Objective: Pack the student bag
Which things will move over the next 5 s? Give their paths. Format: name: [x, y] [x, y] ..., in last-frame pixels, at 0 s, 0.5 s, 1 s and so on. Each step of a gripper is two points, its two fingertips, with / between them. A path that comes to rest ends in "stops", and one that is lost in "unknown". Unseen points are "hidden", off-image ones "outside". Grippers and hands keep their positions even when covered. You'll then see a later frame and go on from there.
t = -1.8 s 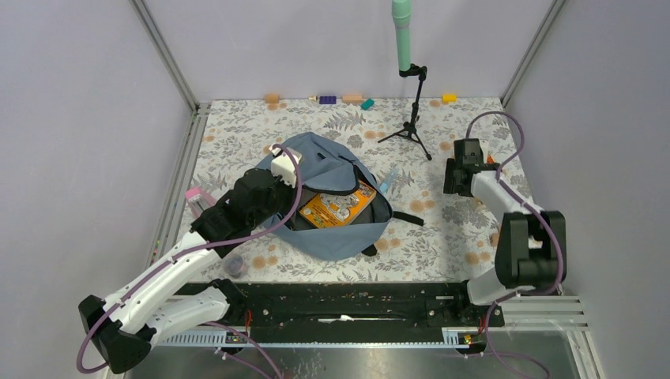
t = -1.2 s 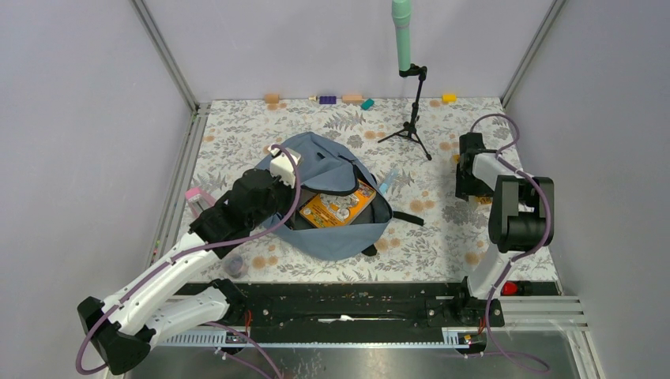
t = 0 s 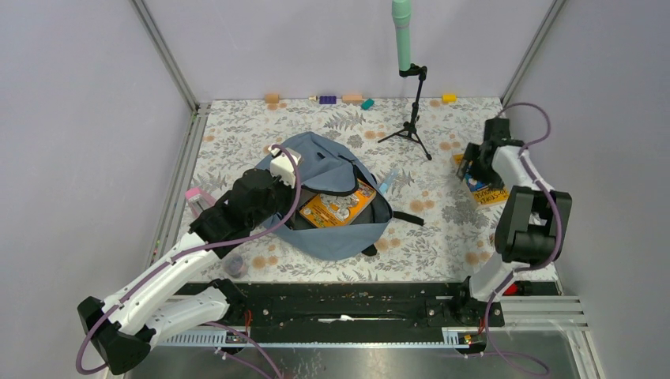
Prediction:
yellow and blue paperback book: [482, 179] [480, 178] [474, 182] [454, 186] [434, 187] stops
robot's left gripper: [301, 189]/[301, 189] [304, 191]/[304, 191] [304, 191]/[305, 192] [305, 192]/[306, 192] [311, 181]/[333, 196] [382, 164]/[404, 172] [400, 177]/[421, 184] [407, 191]/[418, 192] [413, 191]/[414, 190] [422, 187]/[424, 186] [426, 201]/[434, 199]
robot's right gripper: [463, 180]/[489, 189] [483, 155]/[507, 169] [474, 165]/[496, 180] [454, 177]/[477, 189] [425, 189]/[450, 199] [439, 186]/[458, 204] [434, 180]/[451, 200] [434, 180]/[449, 199] [435, 179]/[449, 198] stops

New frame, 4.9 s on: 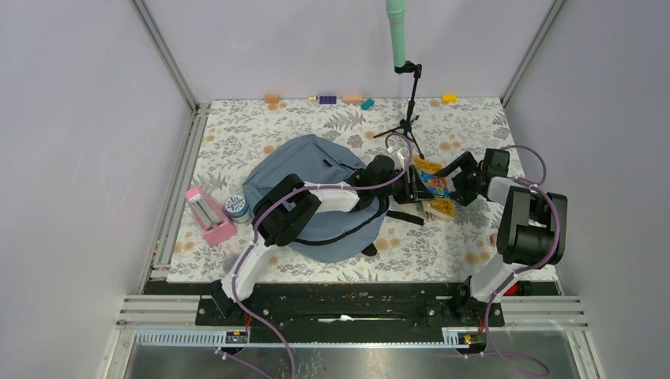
yellow and blue paperback book: [431, 188] [431, 187] [428, 179] [427, 161] [424, 156] [427, 167] [430, 180] [430, 185] [410, 204] [381, 215] [357, 218]
robot's left gripper: [426, 200]/[434, 198] [427, 203]/[429, 203] [425, 194]/[427, 194] [420, 181]/[421, 182] [409, 180]/[412, 183] [353, 185]/[374, 206] [334, 225]/[351, 253] [328, 223]/[334, 231] [316, 196]/[316, 196] stops
robot's right gripper: [435, 174]/[447, 194] [434, 174]/[447, 193] [440, 167]/[456, 185] [430, 161]/[437, 170] [423, 164]/[424, 166] [429, 173]/[431, 176] [430, 186]/[433, 189] [430, 192]/[433, 194] [412, 208]/[415, 211] [378, 229]/[380, 232] [362, 214]/[364, 218]

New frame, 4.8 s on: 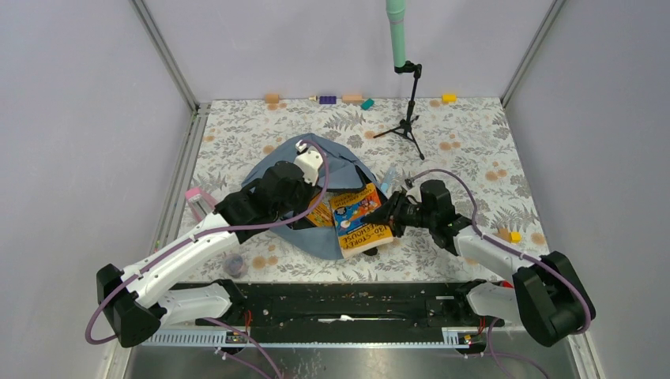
yellow and blue paperback book: [361, 220] [348, 215] [336, 209] [333, 208] [333, 208] [333, 208] hidden hidden hidden hidden hidden
robot's left gripper: [313, 192]/[314, 193] [315, 194]/[316, 195] [317, 196]/[317, 196] [319, 197]/[319, 197] [319, 198]/[319, 198] [321, 194]/[343, 213] [286, 197]/[313, 205] [248, 187]/[278, 186] [234, 188]/[266, 186] stops
robot's right gripper: [362, 221]/[364, 225] [357, 207]/[359, 212] [326, 195]/[328, 199] [316, 192]/[329, 201] [329, 197]/[350, 203] [365, 202]/[388, 209] [367, 200]/[391, 198] [284, 229]/[303, 219] [281, 239]/[296, 232] [283, 233]/[292, 230] [285, 228]/[288, 227]

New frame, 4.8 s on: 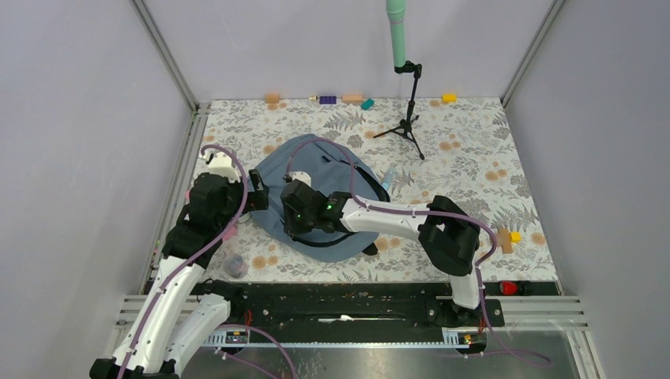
robot's left gripper: [235, 189]/[267, 188] [235, 189]/[267, 188] [237, 190]/[268, 188] [256, 209]/[284, 204] [274, 224]/[298, 218] [291, 222]/[292, 222] [292, 214]/[292, 214] [290, 210]/[290, 210] [294, 198]/[317, 210] [321, 223]/[333, 254] [333, 234]/[333, 235]
robot's right gripper: [286, 229]/[289, 228] [281, 224]/[287, 223] [287, 224]/[287, 224] [299, 232]/[299, 232] [308, 235]/[308, 235] [312, 238]/[312, 238] [336, 232]/[336, 232] [350, 230]/[350, 230] [357, 231]/[357, 231] [357, 230]/[357, 230] [369, 231]/[369, 231]

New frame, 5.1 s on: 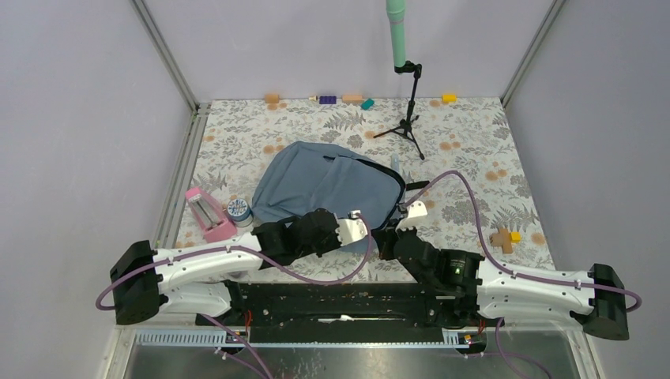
blue-grey backpack: [328, 197] [327, 197] [326, 197] [324, 197] [323, 197] [322, 197] [322, 198] [321, 199] [320, 201] [317, 207] [317, 207]
robot's left gripper: [335, 233]/[335, 234] [331, 232]/[331, 232] [318, 233]/[318, 233] [332, 217]/[350, 246] [358, 217]/[375, 245] [363, 230]/[363, 230] [360, 229]/[361, 229] [352, 234]/[352, 234] [347, 237]/[348, 237] [329, 249]/[330, 249] [328, 249]/[328, 249]
robot's right gripper: [375, 232]/[375, 232] [388, 228]/[388, 228] [399, 222]/[399, 222] [392, 223]/[392, 223] [393, 221]/[393, 221] [395, 222]/[395, 222] [396, 213]/[396, 213] [402, 209]/[402, 209] [402, 201]/[402, 201] [407, 194]/[409, 194] [369, 246]/[382, 240]

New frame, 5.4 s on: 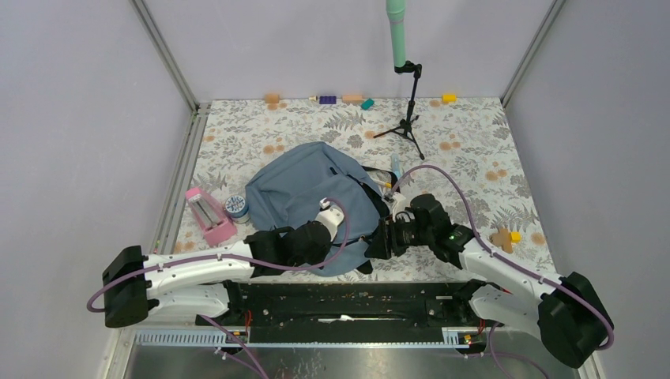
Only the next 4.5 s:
robot's left gripper: [327, 249]/[328, 249] [331, 241]/[332, 241] [323, 243]/[324, 243] [316, 227]/[342, 247] [357, 222]/[380, 244] [368, 233]/[370, 235] [365, 236]/[365, 237] [361, 238]/[361, 238] [355, 241]/[356, 242] [347, 238]/[360, 249]
robot's right gripper: [365, 254]/[371, 250] [383, 231]/[383, 231] [398, 229]/[398, 229] [394, 223]/[394, 223] [392, 228]/[392, 228] [393, 229]/[393, 229] [395, 224]/[395, 224] [396, 218]/[396, 218] [390, 216]/[390, 216] [403, 214]/[403, 214]

